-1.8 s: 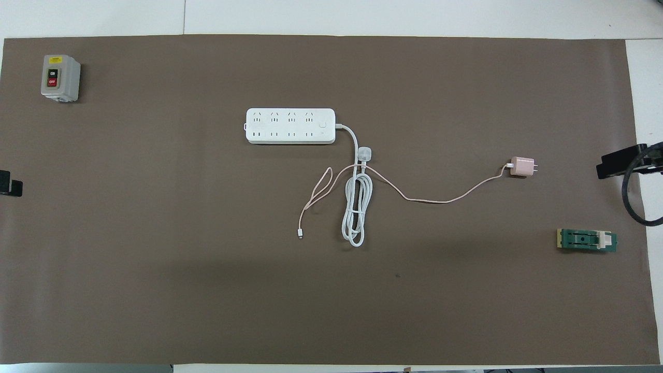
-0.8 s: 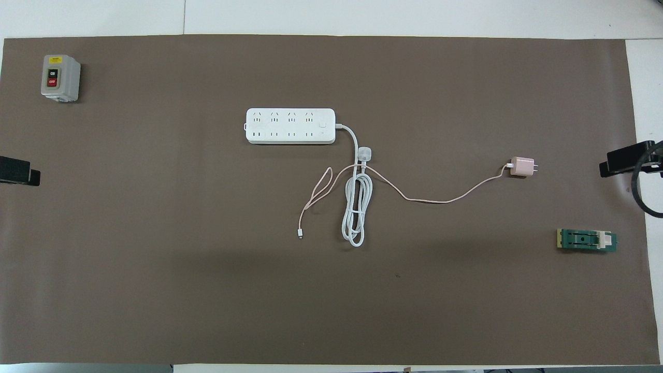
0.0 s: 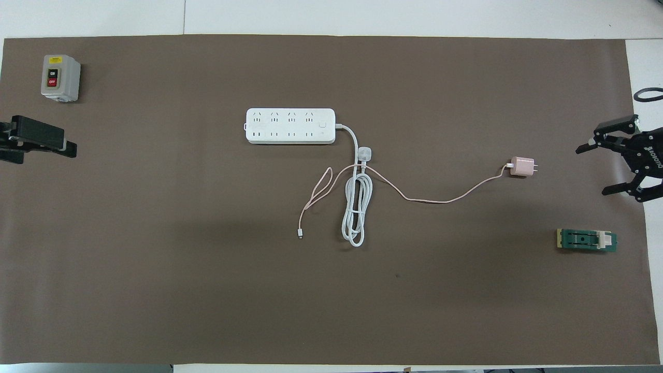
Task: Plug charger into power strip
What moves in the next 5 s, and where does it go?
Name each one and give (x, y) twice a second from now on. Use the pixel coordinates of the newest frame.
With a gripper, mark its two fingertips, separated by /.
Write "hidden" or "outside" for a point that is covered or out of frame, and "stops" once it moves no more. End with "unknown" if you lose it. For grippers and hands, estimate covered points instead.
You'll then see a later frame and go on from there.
pink charger with cable: (522, 167) (522, 167) (522, 167) (522, 167) (522, 167) (522, 167) (520, 166) (511, 162) (460, 139) (384, 137) (311, 138)
robot's left gripper: (67, 151)/(15, 158) (110, 136)/(75, 148) (161, 102)/(150, 128) (192, 77)/(203, 106) (239, 126)/(251, 141) (245, 156)/(257, 166) (276, 147)/(286, 158) (276, 137)/(282, 150) (280, 136)/(285, 150) (279, 134)/(285, 148) (280, 131)/(287, 145)
robot's right gripper: (605, 189)/(579, 152) (570, 191)/(559, 150) (548, 197)/(540, 160) (540, 193)/(534, 157) (535, 189)/(530, 154) (527, 189)/(523, 154) (521, 180)/(518, 161) (513, 171)/(510, 152) (459, 151)/(455, 129) (373, 142)/(372, 118) (314, 151)/(313, 127)

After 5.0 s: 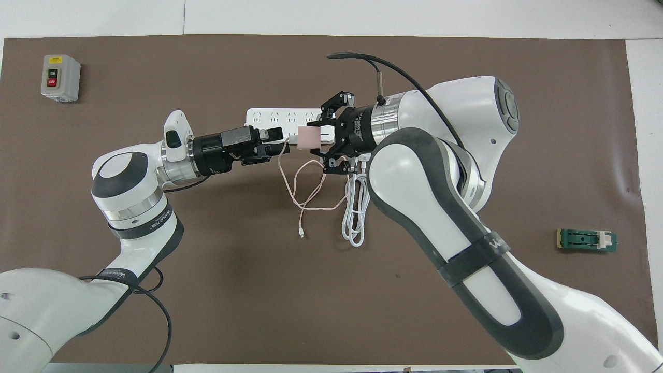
pink charger with cable: (309, 138) (297, 141) (287, 144) (288, 144) (288, 144) (288, 143) (288, 142) (248, 134) (156, 134) (107, 140) (97, 146)
robot's left gripper: (280, 131)/(287, 145) (280, 131)/(287, 145) (284, 132)/(289, 143) (282, 131)/(288, 143) (273, 128)/(281, 140) (276, 129)/(282, 140) (281, 132)/(284, 137) (256, 125)/(255, 128) (155, 122)/(149, 126) (106, 132)/(95, 138) (92, 133)/(77, 137)
robot's right gripper: (313, 151)/(311, 127) (291, 157)/(289, 134) (290, 157)/(288, 134) (291, 157)/(289, 133) (291, 157)/(289, 133) (291, 156)/(289, 133) (291, 155)/(289, 131) (310, 152)/(308, 107) (384, 120)/(385, 70) (421, 114)/(419, 65) (471, 120)/(457, 75)

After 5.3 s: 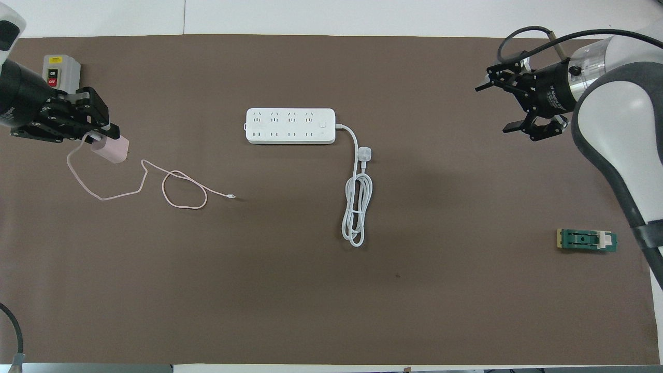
pink charger with cable: (110, 148) (132, 134) (173, 118) (219, 114) (236, 119) (241, 123) (245, 127) (250, 130) stops
robot's left gripper: (115, 133)/(99, 139) (112, 120)/(96, 130) (170, 95)/(162, 110) (210, 105)/(207, 119) (236, 111)/(235, 125) (246, 121)/(245, 133) (243, 120)/(243, 133) (244, 120)/(244, 133) (247, 122)/(248, 134) stops
robot's right gripper: (506, 126)/(480, 89) (580, 137)/(537, 119) (658, 173)/(604, 168) (658, 191)/(602, 189) outside/(613, 191) outside/(630, 180) outside/(630, 177) stops

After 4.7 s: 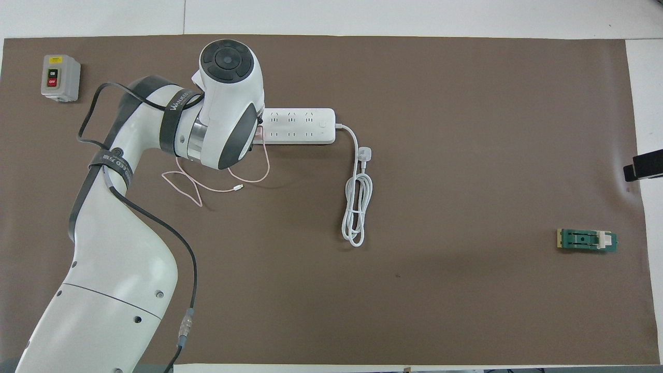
robot's left gripper: (248, 124)/(248, 137) (248, 124)/(248, 137) (248, 124)/(248, 137) (249, 124)/(248, 137) (249, 110)/(248, 143) (197, 87)/(188, 129) (96, 86)/(65, 129) (7, 106)/outside outside (24, 127)/outside (31, 139)/outside

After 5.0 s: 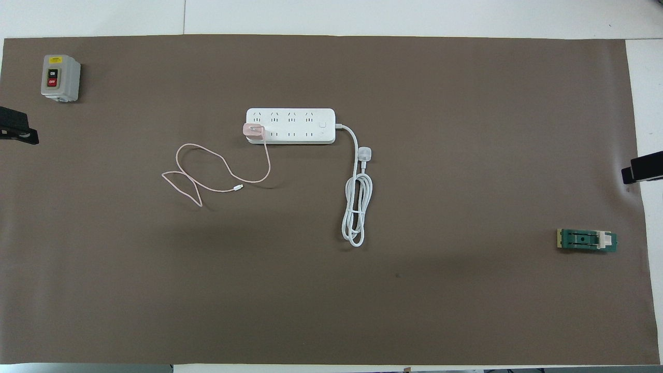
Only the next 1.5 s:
robot's left gripper: (30, 138)/outside (52, 167)/outside (68, 171)/(7, 174) (71, 171)/(10, 174)

